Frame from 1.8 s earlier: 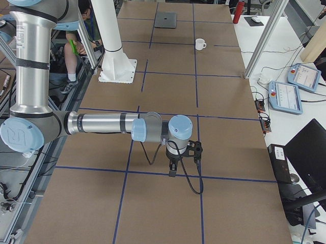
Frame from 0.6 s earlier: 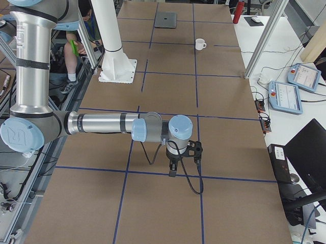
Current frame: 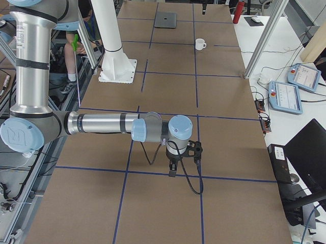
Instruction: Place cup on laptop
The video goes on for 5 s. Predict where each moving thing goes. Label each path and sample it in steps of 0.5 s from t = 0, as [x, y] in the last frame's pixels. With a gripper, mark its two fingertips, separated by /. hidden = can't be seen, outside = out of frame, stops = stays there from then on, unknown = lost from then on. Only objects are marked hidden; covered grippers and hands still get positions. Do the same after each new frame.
white mug: [200, 44] [200, 44] [200, 44] [200, 44] [200, 44] [201, 41] [202, 38] [198, 27] [187, 15] [174, 11] [169, 12]
robot's left gripper: [203, 12]/[203, 16] [204, 25]/[204, 30] [207, 33]/[207, 39] [206, 41]/[205, 46] [203, 45]/[202, 49] [203, 48]/[202, 49] [205, 45]/[205, 46] [205, 31]/[205, 32] [191, 18]/[191, 19] [176, 14]/[176, 15] [173, 16]/[173, 16]

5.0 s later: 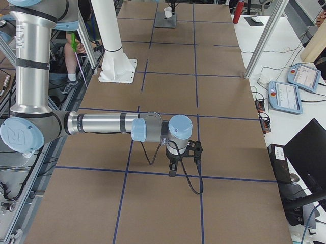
robot's left gripper: [173, 16]/[173, 16] [172, 16]/[172, 17] [172, 17]/[172, 18] [170, 18]/[170, 19] [170, 17]/[170, 20] [173, 16]/[172, 21] [179, 11]/[177, 15] outside/[180, 2] outside stops

